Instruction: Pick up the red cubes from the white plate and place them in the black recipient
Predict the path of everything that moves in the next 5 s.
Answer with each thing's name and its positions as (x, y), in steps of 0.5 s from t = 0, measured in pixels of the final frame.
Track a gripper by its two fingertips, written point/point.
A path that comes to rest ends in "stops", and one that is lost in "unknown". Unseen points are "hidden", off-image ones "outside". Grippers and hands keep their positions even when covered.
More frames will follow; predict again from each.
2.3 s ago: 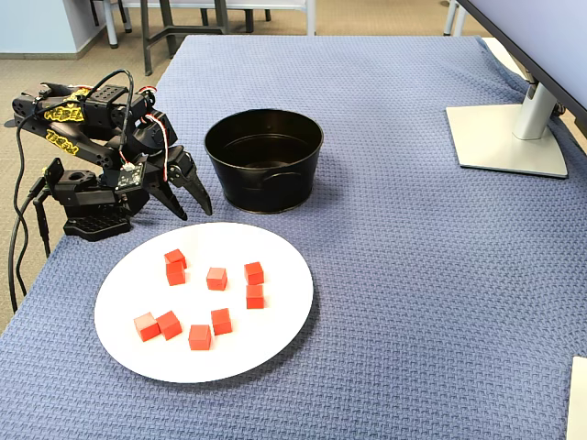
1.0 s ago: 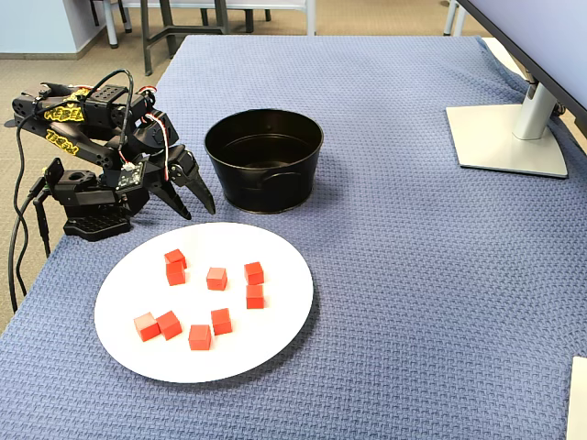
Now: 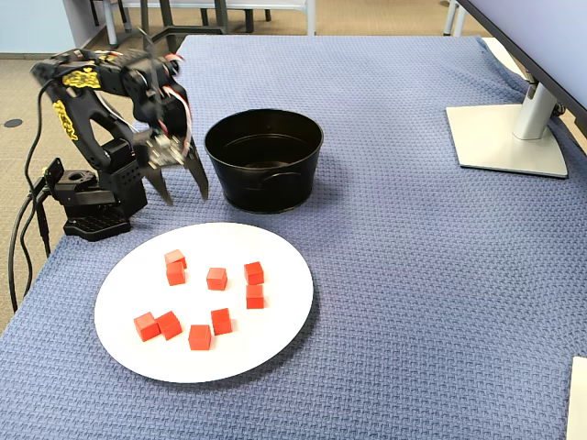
red cube: (175, 260) (175, 260) (175, 260) (175, 260) (188, 232) (228, 151) (255, 169) stops
red cube: (175, 273) (175, 273) (175, 273) (175, 273) (177, 277) (177, 278) (177, 278) (177, 278) (177, 278) (182, 270) (207, 233)
gripper: (176, 210)/(193, 207) (175, 240)/(191, 232) (170, 264)/(188, 257) (165, 270)/(183, 263) (176, 256)/(179, 255) (227, 145)/(230, 144) (236, 147)/(267, 132) (175, 250)/(204, 237) (171, 283)/(197, 268) (167, 288)/(189, 278) (182, 268)/(185, 267)

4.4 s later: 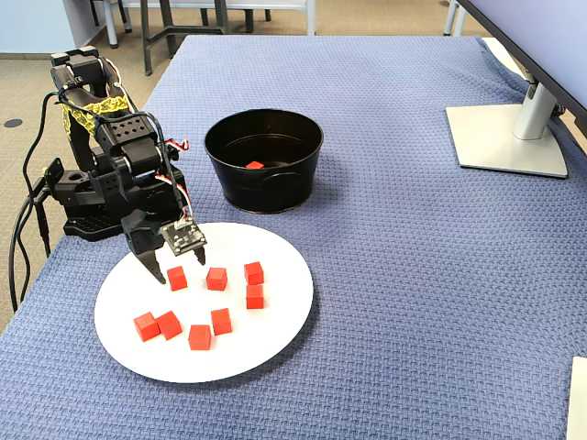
red cube: (177, 278) (202, 240) (224, 202) (242, 161) (245, 168) stops
red cube: (216, 279) (216, 279) (216, 279) (216, 279) (216, 279) (216, 279) (216, 279) (214, 278) (209, 279) (213, 261) (240, 169)
gripper: (169, 286)/(193, 275) (171, 282)/(175, 281) (247, 176)/(250, 175) (257, 136)/(284, 120) (212, 231)/(248, 219) (198, 283)/(221, 284) (202, 271)/(221, 273) (204, 273)/(216, 274) (204, 281)/(217, 283) (205, 280)/(208, 280) (243, 158)/(246, 156)

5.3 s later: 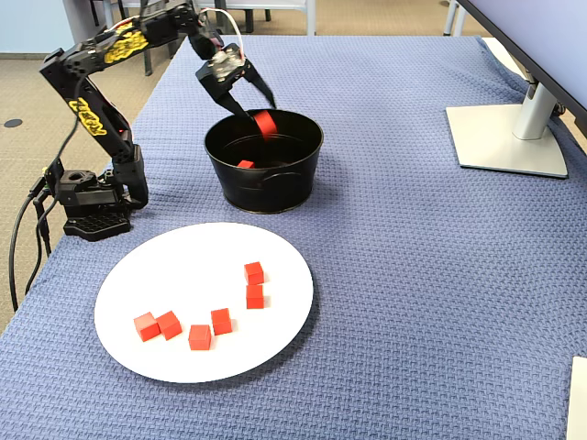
red cube: (265, 124) (271, 160) stops
red cube: (254, 273) (254, 273) (254, 273) (254, 273) (254, 273) (250, 269) (252, 170) (267, 137) (263, 158) (261, 167) (261, 167)
gripper: (259, 121)/(270, 112) (229, 200)/(262, 189) (232, 258)/(265, 243) (239, 284)/(271, 270) (245, 286)/(271, 274) (247, 280)/(250, 279) (251, 171)/(254, 169) (263, 120)/(279, 107) (248, 207)/(301, 183) (241, 269)/(296, 253) (243, 295)/(298, 285)

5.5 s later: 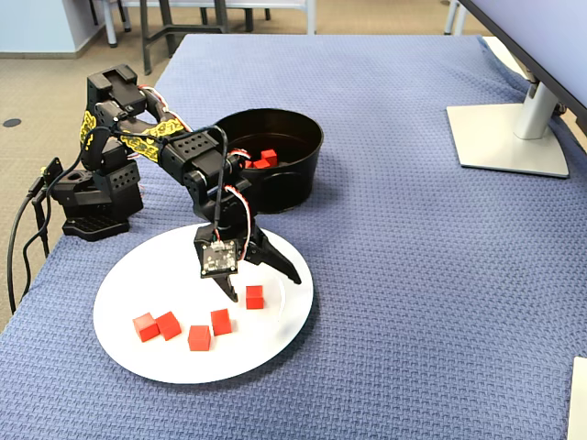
red cube: (255, 296) (246, 278) (253, 245) (268, 203) (284, 160) stops
red cube: (221, 321) (221, 321) (221, 321) (221, 321) (221, 321) (221, 321) (221, 321) (221, 321) (221, 321) (218, 315) (213, 305)
gripper: (242, 303)/(291, 295) (247, 306)/(250, 305) (247, 216)/(250, 214) (264, 127)/(279, 116) (247, 200)/(296, 176) (227, 278)/(280, 262) (221, 300)/(272, 284) (209, 309)/(259, 292) (205, 324)/(254, 308) (210, 333)/(252, 319) (208, 325)/(212, 324)

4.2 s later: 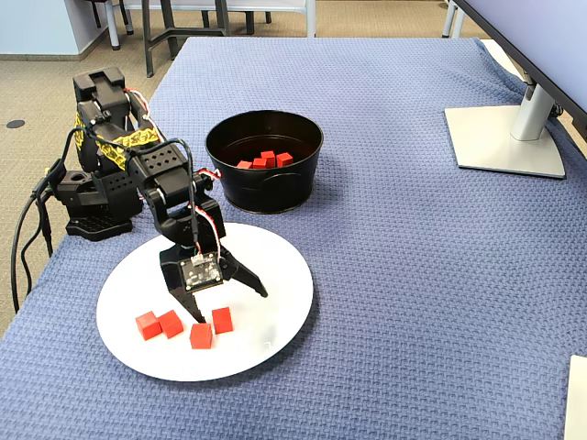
red cube: (221, 321) (216, 311) (222, 274) (258, 180) (269, 168) stops
red cube: (200, 337) (200, 339) (200, 340) (200, 340) (200, 340) (200, 340) (200, 340) (201, 334) (205, 302) (210, 271) (219, 239)
gripper: (208, 328)/(257, 312) (210, 333)/(230, 327) (212, 288)/(216, 287) (263, 154)/(267, 152) (252, 148)/(290, 125) (226, 251)/(277, 230) (187, 342)/(242, 326) (183, 354)/(235, 339) (184, 357)/(230, 344) (191, 350)/(194, 349) (227, 220)/(230, 219)

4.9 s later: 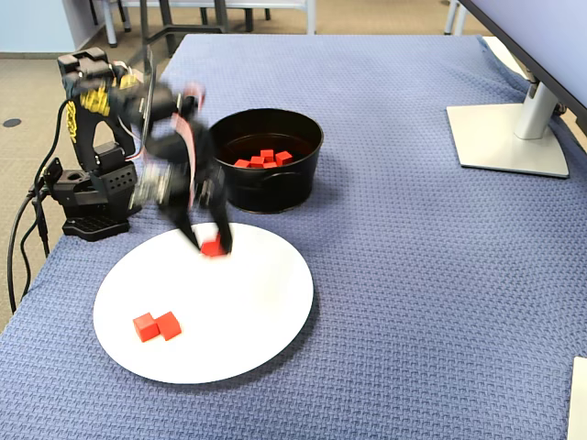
red cube: (214, 246) (239, 212) (264, 178) (274, 164) stops
red cube: (170, 324) (170, 324) (170, 324) (170, 324) (170, 324) (170, 324) (170, 324) (170, 324) (172, 323) (178, 320) (207, 264)
gripper: (213, 255)/(217, 254) (257, 136)/(260, 134) (243, 184)/(283, 159) (178, 287)/(222, 265) (155, 312)/(199, 292) (159, 330)/(204, 309) (159, 351)/(203, 331) (161, 353)/(204, 334) (169, 348)/(211, 330) (173, 337)/(208, 321) (182, 323)/(186, 321)

